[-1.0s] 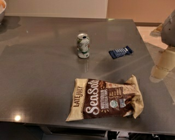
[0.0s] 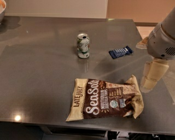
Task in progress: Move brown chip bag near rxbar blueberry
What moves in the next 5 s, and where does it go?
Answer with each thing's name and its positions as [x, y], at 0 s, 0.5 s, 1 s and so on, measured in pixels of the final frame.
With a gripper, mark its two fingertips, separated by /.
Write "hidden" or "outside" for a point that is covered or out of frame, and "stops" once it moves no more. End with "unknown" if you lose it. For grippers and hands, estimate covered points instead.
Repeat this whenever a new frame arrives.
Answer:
brown chip bag: [105, 98] [105, 98] [105, 98] [105, 98] [105, 97] [106, 92] [111, 85] [116, 76] [119, 69] [122, 63] [127, 59]
robot gripper: [137, 46]/[144, 91] [129, 55]/[138, 99] [124, 63]/[134, 107] [121, 70]/[130, 108] [119, 80]/[124, 101] [122, 83]/[123, 90] [126, 74]/[127, 79] [130, 64]/[130, 69] [131, 55]/[132, 60] [133, 50]/[134, 54] [138, 46]/[139, 51]

